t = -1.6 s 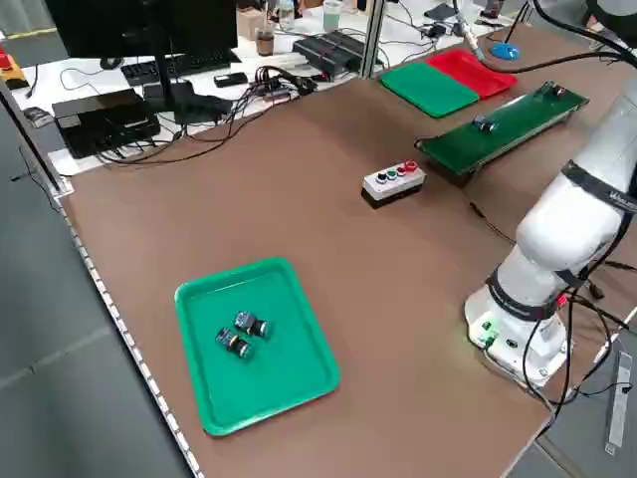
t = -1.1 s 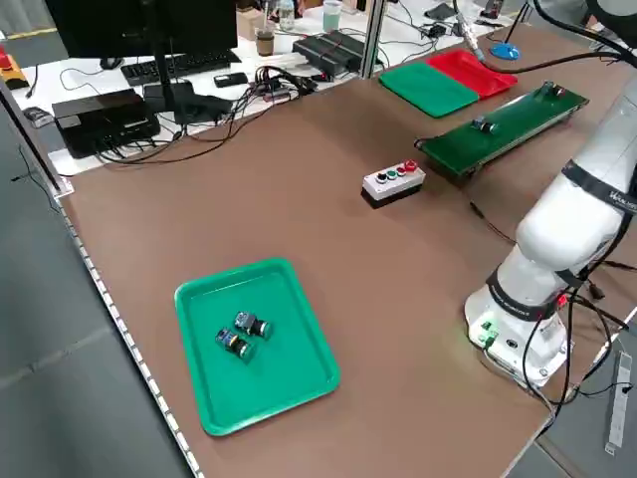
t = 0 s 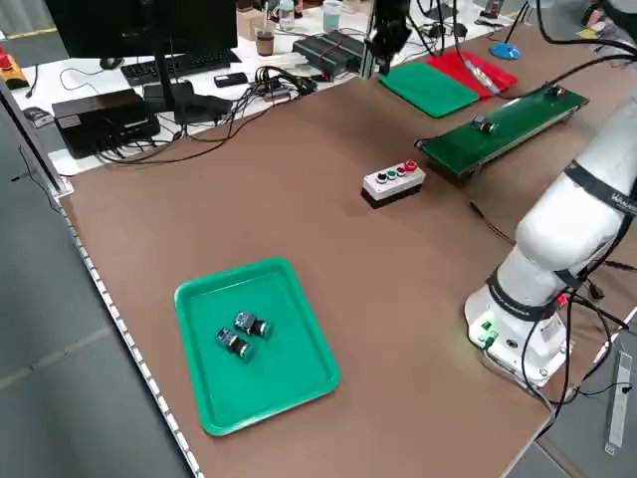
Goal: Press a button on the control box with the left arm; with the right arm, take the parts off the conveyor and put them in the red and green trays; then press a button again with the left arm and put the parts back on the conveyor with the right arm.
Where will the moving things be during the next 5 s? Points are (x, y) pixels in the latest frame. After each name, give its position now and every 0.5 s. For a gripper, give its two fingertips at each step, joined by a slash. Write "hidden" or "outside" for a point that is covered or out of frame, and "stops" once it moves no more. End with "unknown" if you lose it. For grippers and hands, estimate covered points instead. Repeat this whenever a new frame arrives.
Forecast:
left gripper: (382, 74)/(386, 73) (388, 108)/(392, 107) (394, 142)/(398, 141) (400, 169)/(404, 168) (402, 168)/(406, 167) (401, 169)/(405, 168) (400, 169)/(404, 168) (399, 169)/(403, 168) (376, 105)/(392, 100) (353, 52)/(379, 44) (343, 25)/(375, 16)

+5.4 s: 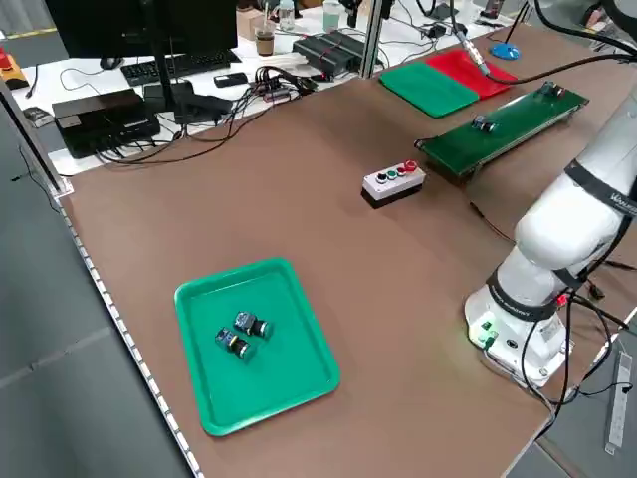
red-capped push button part: (553, 90) (553, 90) (553, 90) (553, 90) (553, 90) (553, 90) (553, 90) (553, 90) (550, 85) (545, 78) (528, 74)
left gripper: (351, 27)/(385, 18) (358, 23)/(392, 15) (364, 20)/(398, 12) (365, 17)/(399, 9) stops
right gripper: outside outside outside outside (546, 74)/(553, 68) (546, 82)/(553, 77) (545, 91)/(553, 86) (546, 91)/(553, 86) (544, 86)/(550, 81) (539, 78)/(545, 74) (523, 74)/(529, 70)

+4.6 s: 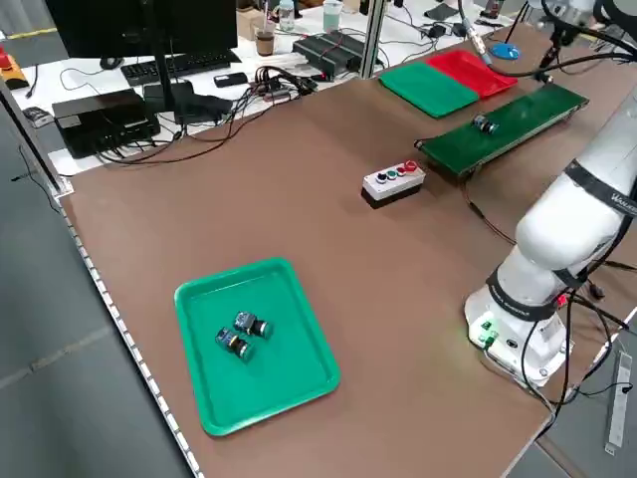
red-capped push button part: (543, 77) (524, 74) (504, 71) (488, 69) (487, 71) stops
right gripper: (538, 77)/(544, 73) (519, 74)/(525, 70) (500, 71)/(506, 67) (485, 67)/(491, 63) (484, 60)/(491, 56) (483, 54)/(491, 50) (482, 65)/(489, 61) (480, 90)/(487, 84) (479, 112)/(486, 105) (477, 123)/(485, 117) (477, 127)/(484, 122)

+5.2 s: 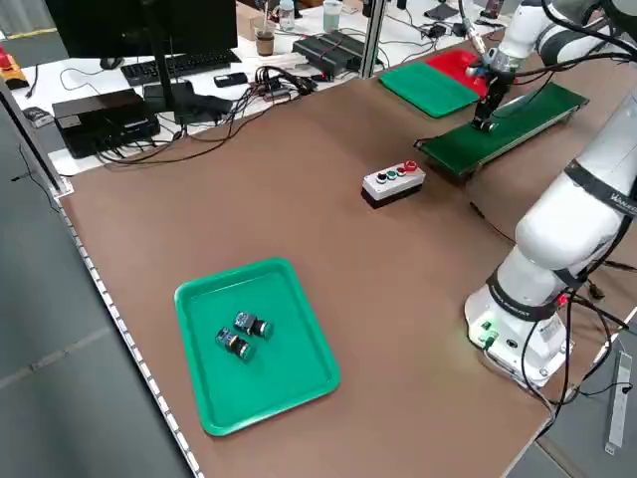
green-capped push button part: (484, 124) (474, 103) (465, 81) (459, 79) (455, 82) (451, 86) (450, 91) stops
right gripper: (478, 126)/(484, 122) (468, 104)/(474, 100) (459, 82)/(465, 78) (453, 80)/(459, 76) (449, 82)/(455, 78) (446, 87)/(452, 82) (447, 87)/(453, 82) (457, 56)/(464, 52) (465, 32)/(473, 28) outside outside

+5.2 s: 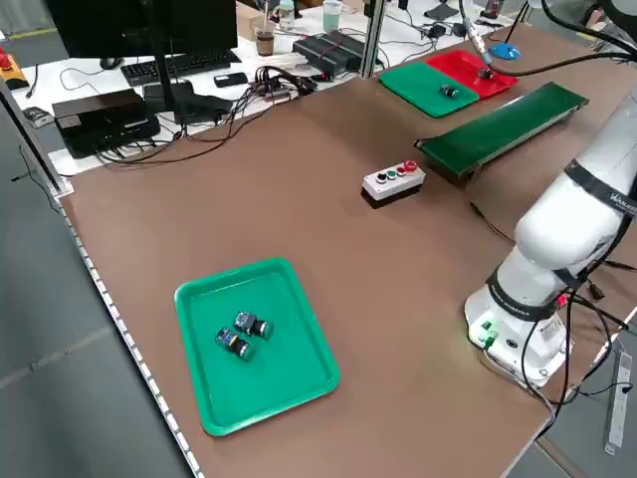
left gripper: (368, 17)/(402, 9) (368, 17)/(402, 9) (372, 34)/(399, 28) (378, 64)/(394, 60) (383, 97)/(395, 95) (387, 131)/(395, 129) (391, 160)/(395, 159) (390, 170)/(394, 169) (390, 174)/(394, 173) (387, 166)/(393, 164) (373, 115)/(388, 110)

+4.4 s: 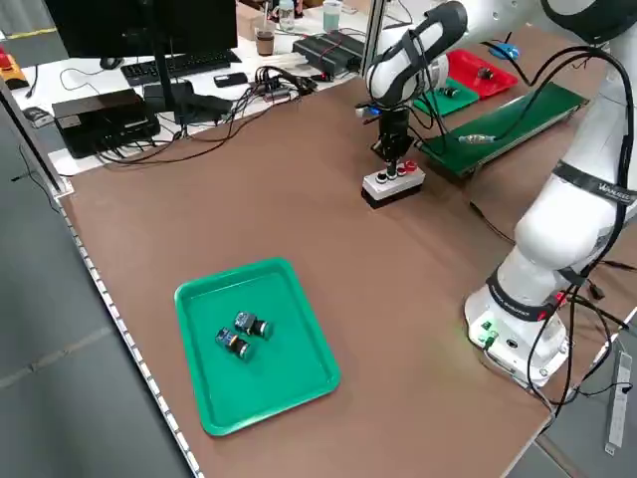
left gripper: (390, 176)/(394, 175) (376, 125)/(389, 121) (361, 73)/(384, 67) (346, 22)/(379, 13) (351, 21)/(384, 12) (356, 20)/(389, 11) (361, 18)/(394, 9) (365, 14)/(398, 6) (364, 15)/(397, 6) stops
right gripper: outside outside outside outside outside outside outside (489, 51)/(497, 47) (484, 63)/(492, 58) (480, 75)/(488, 70) (480, 75)/(487, 71)

